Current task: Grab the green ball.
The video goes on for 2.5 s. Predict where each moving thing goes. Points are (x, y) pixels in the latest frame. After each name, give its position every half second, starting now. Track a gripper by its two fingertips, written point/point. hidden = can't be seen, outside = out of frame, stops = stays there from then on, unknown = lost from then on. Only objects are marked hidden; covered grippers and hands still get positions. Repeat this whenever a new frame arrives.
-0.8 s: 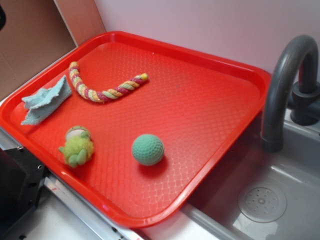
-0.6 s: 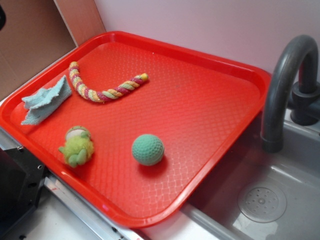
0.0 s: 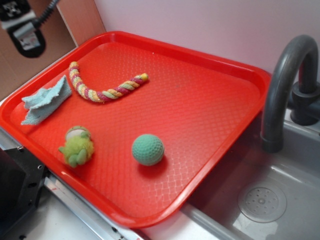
robot's right gripper: (42, 36)/(48, 54) (125, 85)/(113, 112) (161, 124)/(145, 154) (169, 151)/(154, 182) (171, 161)/(158, 190) (167, 169)/(160, 186)

